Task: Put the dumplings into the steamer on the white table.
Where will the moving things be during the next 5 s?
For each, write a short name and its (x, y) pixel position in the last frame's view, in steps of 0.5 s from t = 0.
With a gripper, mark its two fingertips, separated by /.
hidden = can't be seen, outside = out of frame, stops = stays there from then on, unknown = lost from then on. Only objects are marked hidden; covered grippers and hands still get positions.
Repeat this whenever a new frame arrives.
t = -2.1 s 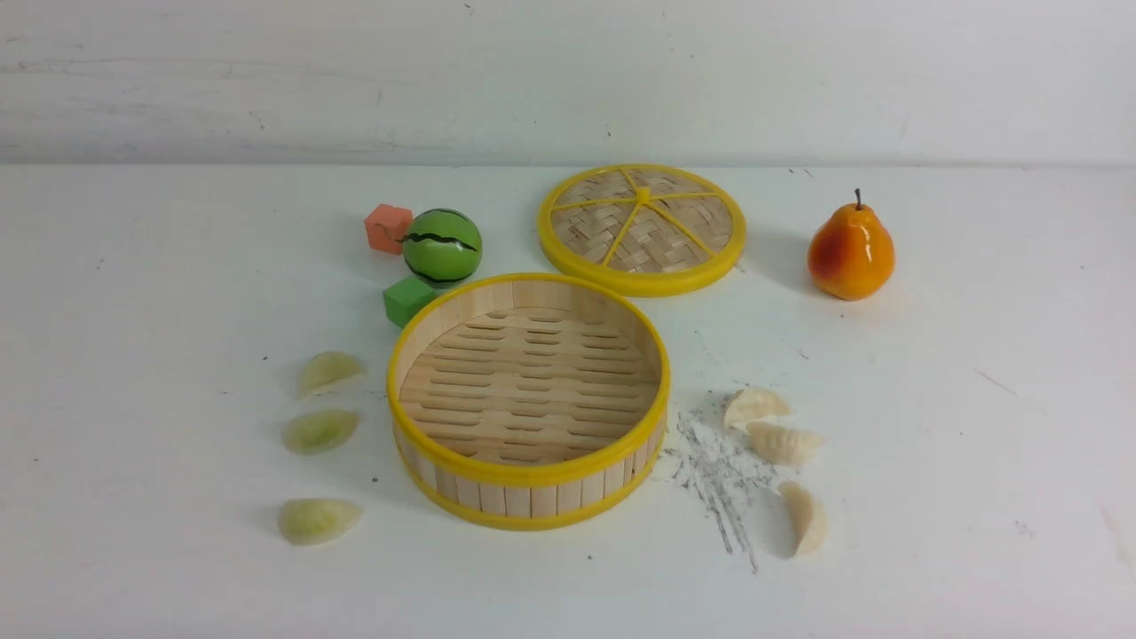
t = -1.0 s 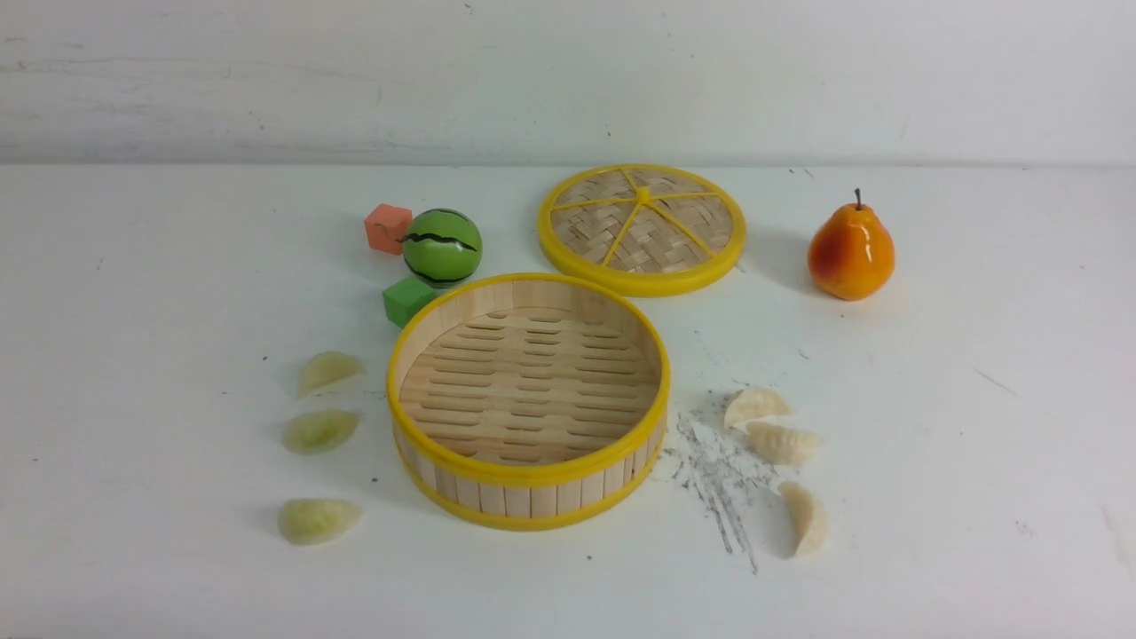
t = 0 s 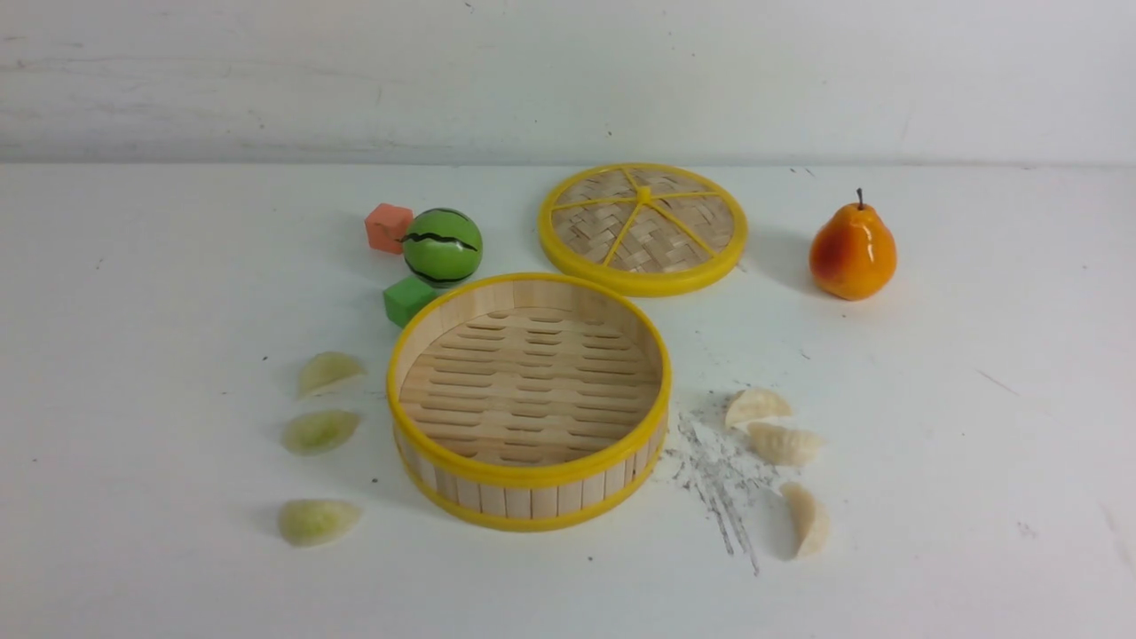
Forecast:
green dumpling: (318, 520) (318, 520) (318, 520) (317, 520) (316, 509) (393, 407) (505, 312) (495, 351) (493, 359) stops
green dumpling: (319, 431) (319, 431) (319, 431) (319, 431) (319, 431) hidden (319, 431) (319, 431) (317, 432) (359, 324) (441, 289)
robot's left gripper: outside outside (290, 484)/(304, 484) (309, 463)/(339, 504) (317, 495)/(329, 515) (363, 357)/(388, 359) (489, 321)/(514, 322) (385, 265)/(449, 279) (290, 371)/(336, 404) (300, 400)/(334, 421) (563, 283)/(598, 282)

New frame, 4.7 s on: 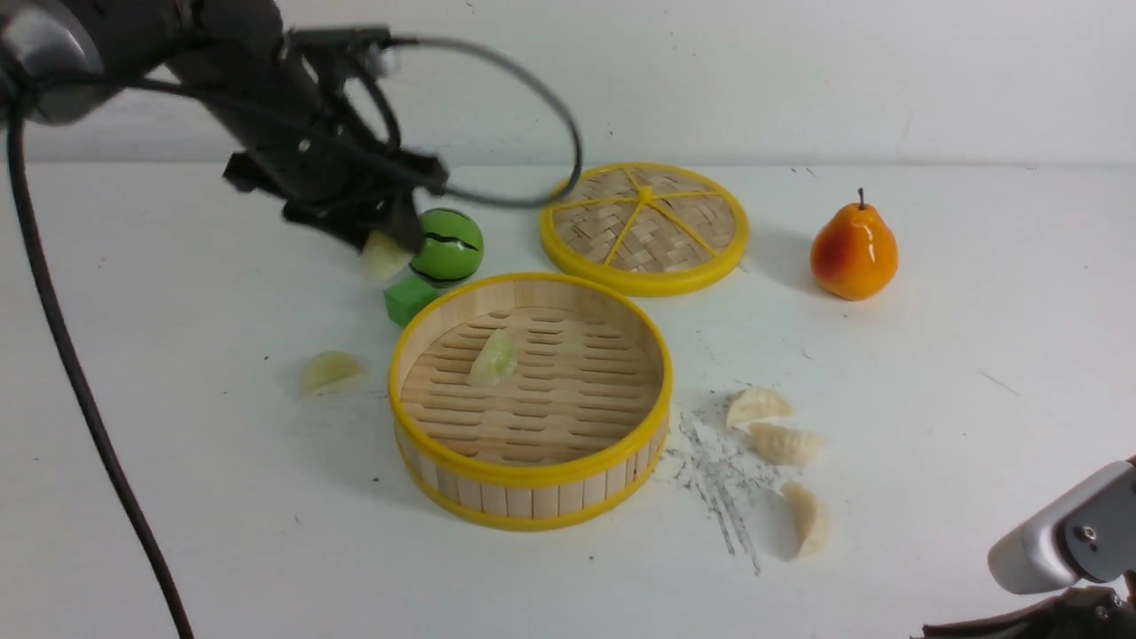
green dumpling: (387, 252) (477, 313) (545, 358) stops
green dumpling: (330, 373) (330, 373) (330, 373) (331, 371) (334, 367) (338, 347) (455, 326) (601, 343) (595, 337) stops
robot's left gripper: (378, 247)/(415, 250) (544, 336)/(578, 337) (449, 255)/(511, 271) (311, 317)/(365, 337) (310, 369)/(352, 380) (317, 371)/(341, 373) (477, 288)/(502, 290) (609, 356)/(633, 361) (550, 283)/(604, 293) (531, 126)/(531, 126) (553, 255)/(553, 255)
robot's right gripper: outside outside outside outside outside outside outside/(930, 625) (907, 634)/(931, 617) (862, 583)/(914, 563) (848, 539)/(902, 514) (859, 541)/(915, 523)

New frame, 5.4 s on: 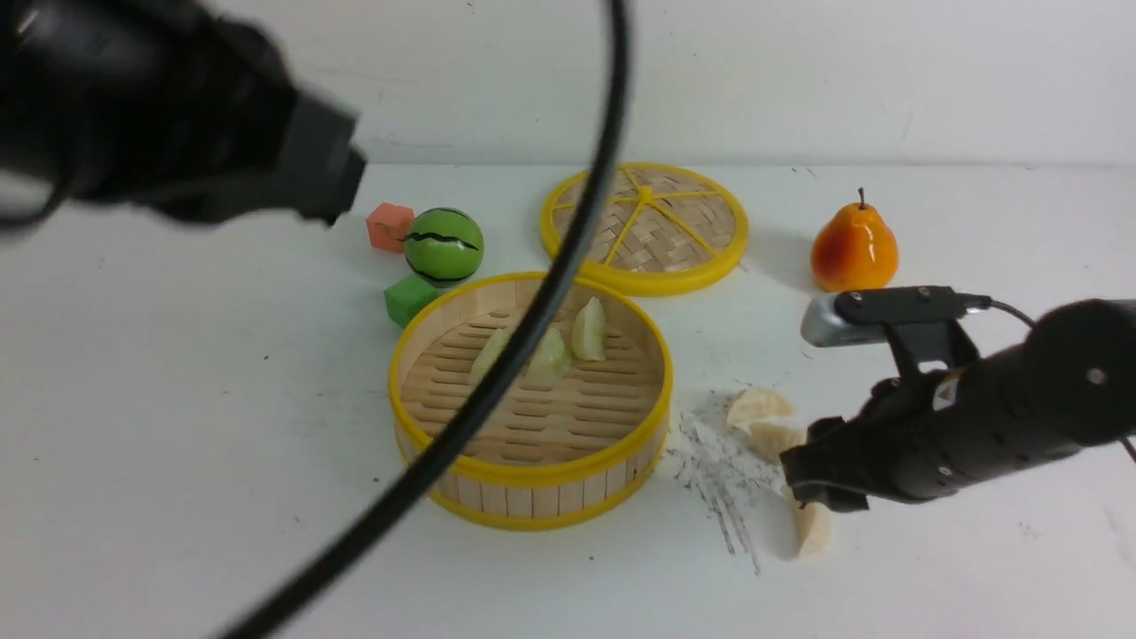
white dumpling: (809, 522) (806, 536) (631, 407) (533, 416) (508, 435) stops
white dumpling: (785, 444) (785, 444) (785, 444) (785, 444) (785, 444) (785, 444) (785, 444) (785, 444) (787, 445) (773, 408) (639, 411)
robot's left gripper: (332, 182)/(332, 182) (77, 546)/(77, 546) outside outside outside outside stops
robot's right gripper: (791, 486)/(845, 478) (771, 512)/(797, 506) (631, 351)/(650, 345) (489, 415)/(511, 407) (532, 337)/(565, 320) (557, 361)/(557, 361) (541, 361)/(542, 360) (751, 304)/(776, 293) (759, 436)/(793, 407) (772, 471)/(789, 457) (536, 358)/(556, 351)

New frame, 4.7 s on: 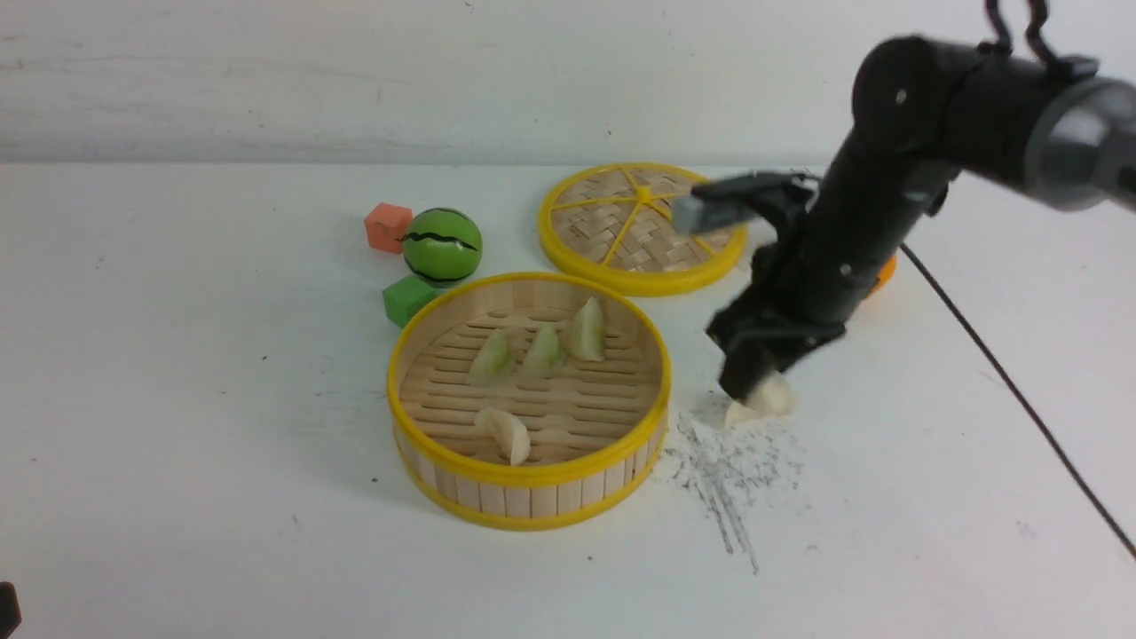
white dumpling: (765, 389) (556, 426) stops
white dumpling: (756, 406) (756, 406) (756, 406) (755, 407) (748, 410) (733, 396) (725, 327) (649, 371) (603, 398) stops
robot's right gripper: (732, 396)/(752, 387) (522, 420)/(542, 413) (540, 359)/(590, 348) (742, 369)/(778, 341) (743, 423)/(751, 395) (741, 407)/(742, 404) (737, 304)/(739, 303) (612, 367)/(615, 367) (585, 381)/(620, 376) (722, 169)/(735, 164) (836, 518)/(837, 518)

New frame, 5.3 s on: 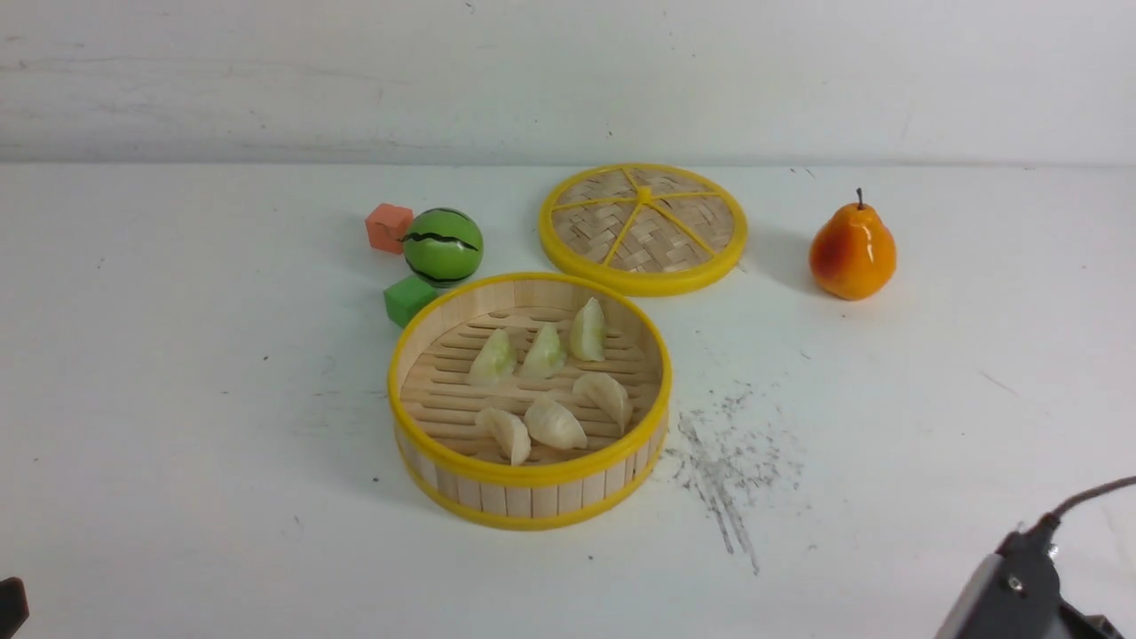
robot's left gripper: outside/(2, 595) outside/(2, 597) outside/(4, 597) outside/(6, 598) outside/(8, 599) outside/(9, 599) outside/(33, 617) outside outside stops
robot's right gripper: outside (1134, 600)/outside outside outside outside outside outside stops

